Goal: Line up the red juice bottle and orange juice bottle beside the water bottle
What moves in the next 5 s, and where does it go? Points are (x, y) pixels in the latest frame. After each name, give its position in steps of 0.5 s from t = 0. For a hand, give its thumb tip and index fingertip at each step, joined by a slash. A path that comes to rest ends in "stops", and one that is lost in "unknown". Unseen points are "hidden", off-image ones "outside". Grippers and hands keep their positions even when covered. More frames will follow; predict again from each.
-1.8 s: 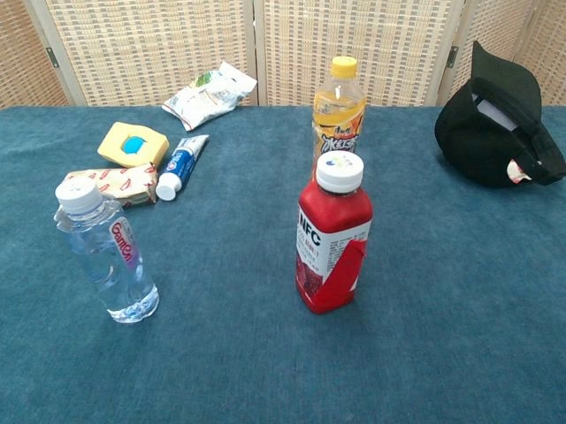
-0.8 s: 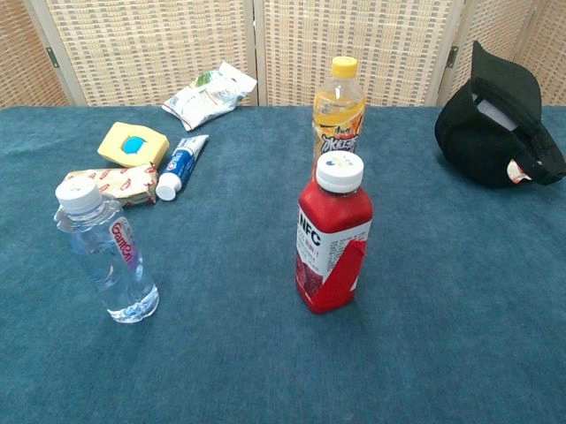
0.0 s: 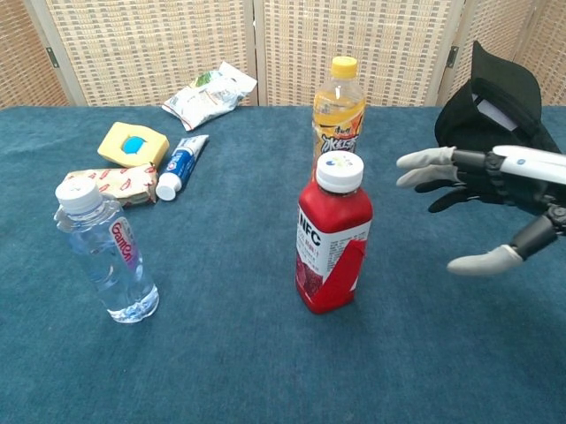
red juice bottle: (332, 236) (332, 236) (332, 236) (329, 228) (292, 230) (240, 246) (232, 253) stops
right robot hand: (449, 267)/(398, 163) (382, 271)/(339, 176) (333, 273)/(302, 188) (323, 262)/(307, 187) (283, 265)/(271, 190) (232, 285)/(215, 203) (239, 282)/(205, 187) (333, 229)/(286, 123) (417, 171)/(386, 65) (409, 146)/(400, 56) (351, 146)/(350, 79)

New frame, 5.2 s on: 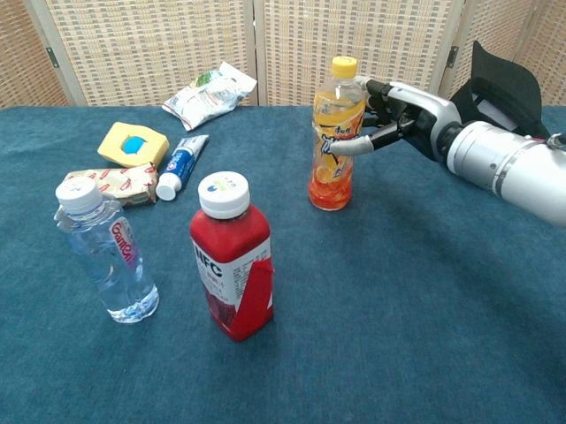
orange juice bottle: (336, 137) (334, 137) (341, 135) (363, 133) (359, 199) (357, 225) (354, 233) (352, 235) (368, 240) (374, 234) (371, 243)
right robot hand: (330, 148)/(328, 89) (314, 145)/(314, 102) (323, 125)/(320, 98) (349, 125)/(330, 95) (348, 202)/(312, 163) (348, 235)/(308, 193) (344, 244)/(303, 201) (345, 251)/(293, 191) (356, 257)/(299, 159) (405, 213)/(347, 104) (529, 163)/(480, 60)

